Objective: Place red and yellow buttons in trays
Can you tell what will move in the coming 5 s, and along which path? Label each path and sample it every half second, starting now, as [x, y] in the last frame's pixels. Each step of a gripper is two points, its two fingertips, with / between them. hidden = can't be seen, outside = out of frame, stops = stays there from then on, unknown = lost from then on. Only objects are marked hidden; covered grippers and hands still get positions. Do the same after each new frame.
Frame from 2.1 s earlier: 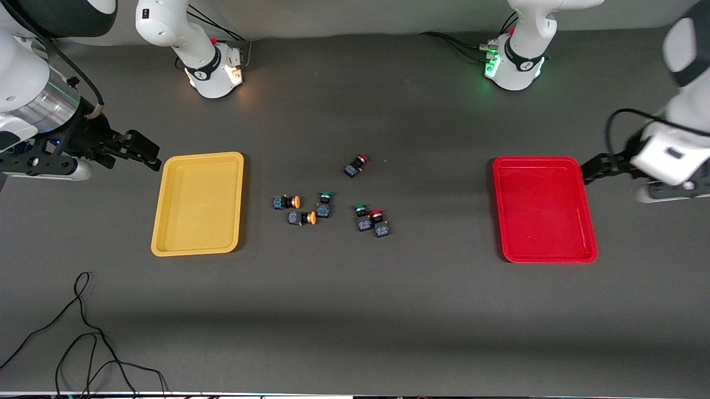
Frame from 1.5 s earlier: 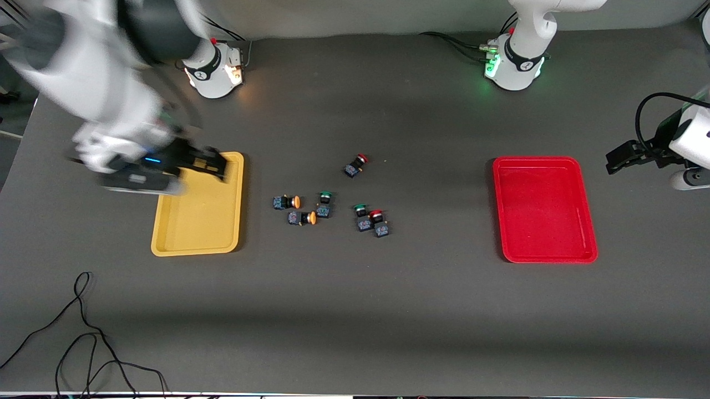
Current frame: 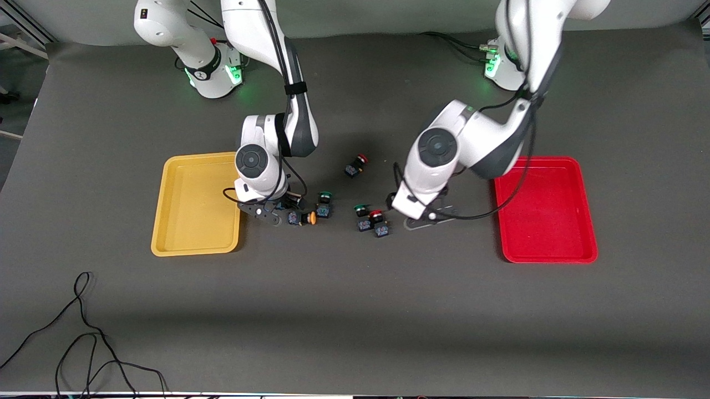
yellow push button: [286, 202] [287, 202] [289, 196] [292, 187] [294, 188] [296, 189] [290, 188] [266, 195] [202, 207] [198, 221] [200, 225]
red push button: [379, 224] [379, 224] hidden hidden hidden hidden [519, 221] [521, 216] hidden [526, 218] [526, 218]
robot's left gripper: [398, 208]/[429, 200] [379, 222]/[406, 213] [374, 228]/[398, 221] [373, 231]/[393, 225] [391, 232]/[404, 228] [484, 228]/[500, 229] [521, 227]/[535, 230] [519, 221]/[534, 225] [509, 207]/[543, 211] [415, 180]/[450, 176] [350, 172]/[380, 172]
robot's right gripper: [273, 194]/[297, 206] [275, 197]/[299, 208] [279, 207]/[288, 211] [278, 204]/[290, 209] [280, 194]/[306, 203] [282, 182]/[307, 190] [282, 187]/[296, 192] [261, 200]/[270, 202] [191, 215]/[201, 216] [185, 224]/[197, 225] [194, 233]/[221, 239]

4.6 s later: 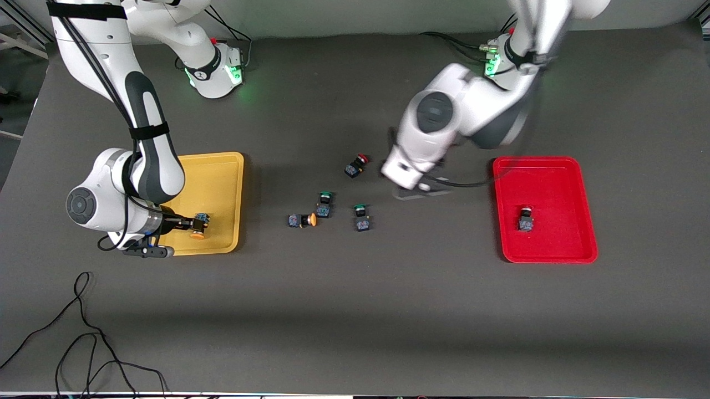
yellow push button: [302, 218] [302, 218] [302, 218] [300, 217] [281, 207] [262, 198] [225, 193] [213, 202] stops
red push button: [355, 165] [355, 165] [355, 165] hidden hidden hidden [543, 207] [549, 207] hidden hidden hidden
robot's left gripper: [388, 177]/[421, 171] [344, 170]/[374, 172] [335, 164]/[361, 169] [340, 168]/[356, 171] [360, 186]/[373, 187] [458, 202]/[474, 202] [532, 210]/[548, 211] [541, 204]/[556, 206] [545, 205]/[573, 209] [518, 215]/[553, 219] [543, 188]/[584, 187]
robot's right gripper: [183, 226]/[201, 227] [210, 233]/[237, 241] [282, 220]/[300, 241] [288, 210]/[299, 235] [297, 212]/[303, 227] [271, 206]/[279, 216] [213, 195]/[224, 202] [196, 198]/[219, 211] [159, 205]/[187, 218] [94, 174]/[129, 178] [76, 158]/[115, 160]

